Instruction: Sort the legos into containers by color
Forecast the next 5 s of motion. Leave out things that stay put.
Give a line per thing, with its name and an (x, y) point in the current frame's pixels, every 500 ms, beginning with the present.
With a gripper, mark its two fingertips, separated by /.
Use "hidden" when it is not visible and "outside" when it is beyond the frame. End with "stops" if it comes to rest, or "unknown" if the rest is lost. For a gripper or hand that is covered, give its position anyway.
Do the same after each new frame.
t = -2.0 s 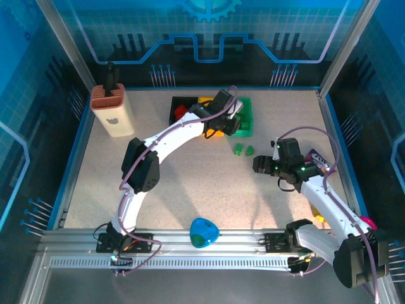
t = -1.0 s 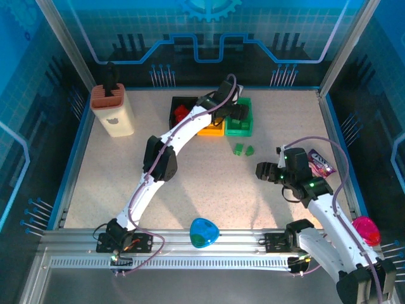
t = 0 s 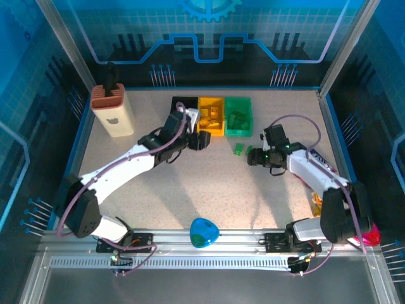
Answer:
small green lego brick: (249, 151) (249, 151) (249, 150) (248, 149) hidden hidden hidden hidden hidden hidden (242, 113)
robot's left gripper: (191, 132)/(207, 135) (170, 158)/(185, 159) (163, 166)/(177, 167) (162, 169)/(175, 170) (163, 179)/(175, 180) (161, 182)/(173, 182) stops
robot's right gripper: (252, 159)/(266, 161) (246, 146)/(259, 146) (246, 152)/(254, 152) (245, 148)/(251, 147) (236, 104)/(242, 104) (233, 101)/(240, 101) (228, 113)/(245, 111) (230, 135)/(248, 132) (229, 148)/(243, 147) (233, 152)/(239, 152) (230, 121)/(236, 120)

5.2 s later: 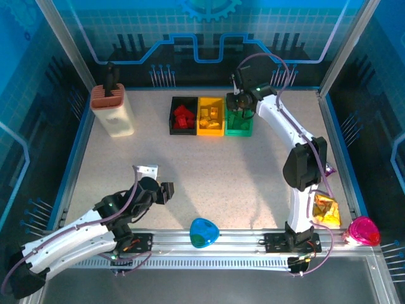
robot's left gripper: (159, 183)/(171, 184) (157, 183)/(169, 184) (153, 180)/(172, 182) (143, 168)/(167, 171) (129, 161)/(155, 164) (120, 168)/(145, 168) (119, 168)/(144, 167) (113, 167)/(139, 163) (109, 163)/(135, 157) (109, 161)/(133, 154) (112, 159)/(136, 153)
robot's right gripper: (231, 105)/(238, 104) (227, 112)/(245, 111) (231, 111)/(250, 110) (239, 113)/(262, 111) (258, 147)/(282, 144) (271, 162)/(296, 161) (272, 167)/(296, 166) (277, 160)/(302, 162) (278, 154)/(303, 158) (274, 152)/(297, 155) (265, 148)/(288, 147)

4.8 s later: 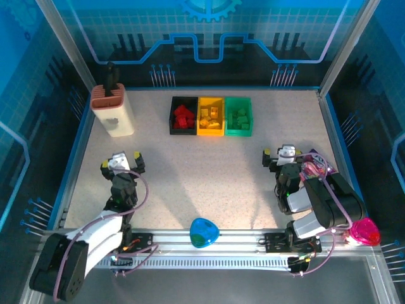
robot's left gripper: (109, 159)/(133, 153) (119, 154)/(142, 150) (131, 144)/(154, 144) (129, 138)/(150, 138) stops
robot's right gripper: (270, 149)/(293, 150) (262, 145)/(285, 143) (267, 136)/(289, 134) (266, 139)/(288, 138) (268, 140)/(290, 140) (265, 140)/(287, 139) stops

